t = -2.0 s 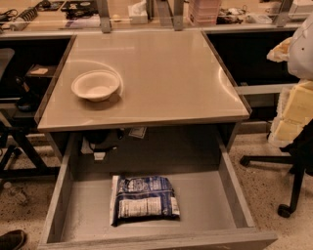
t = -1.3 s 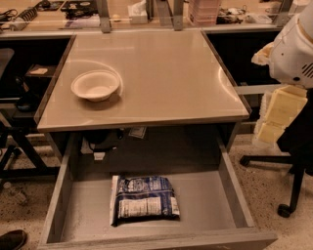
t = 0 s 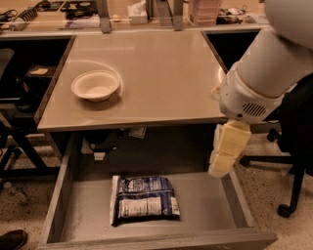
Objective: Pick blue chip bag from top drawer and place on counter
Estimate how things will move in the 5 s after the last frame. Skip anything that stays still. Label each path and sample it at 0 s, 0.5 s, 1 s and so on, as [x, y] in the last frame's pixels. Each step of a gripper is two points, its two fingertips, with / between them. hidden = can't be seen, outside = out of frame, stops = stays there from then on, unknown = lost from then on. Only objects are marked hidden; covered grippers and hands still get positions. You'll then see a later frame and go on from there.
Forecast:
robot gripper: [217, 174]/[213, 94] [194, 183]/[191, 106] [186, 190]/[185, 115] [171, 202]/[173, 132] [166, 209]/[167, 140] [151, 224]/[153, 154] [140, 230]/[145, 163] [139, 225]/[143, 161] [140, 223]/[144, 162] [140, 225]/[145, 166] [141, 228]/[147, 170]

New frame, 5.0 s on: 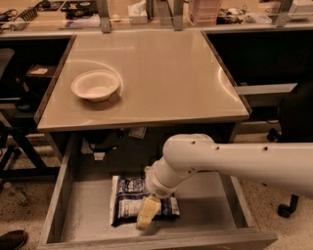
blue chip bag: [144, 199] [144, 200] [144, 202] [143, 201] [145, 192] [157, 172] [169, 151] [180, 133] [190, 107] [187, 97] [183, 87]
robot gripper: [141, 228]/[147, 170] [140, 220]/[145, 175] [139, 213]/[144, 182] [139, 212]/[143, 184] [139, 201]/[143, 176] [150, 181]/[154, 156] [160, 159]/[165, 135] [171, 138]/[176, 115] [181, 114]/[186, 91] [178, 103]/[182, 81] [175, 93]/[179, 71]

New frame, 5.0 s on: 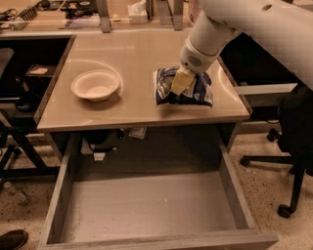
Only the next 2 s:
blue chip bag: [183, 87] [177, 89] [175, 90] stops
robot gripper: [175, 93]/[179, 71] [170, 94]/[174, 74] [168, 95]/[172, 75] [168, 96]/[172, 74] [167, 97]/[173, 72]

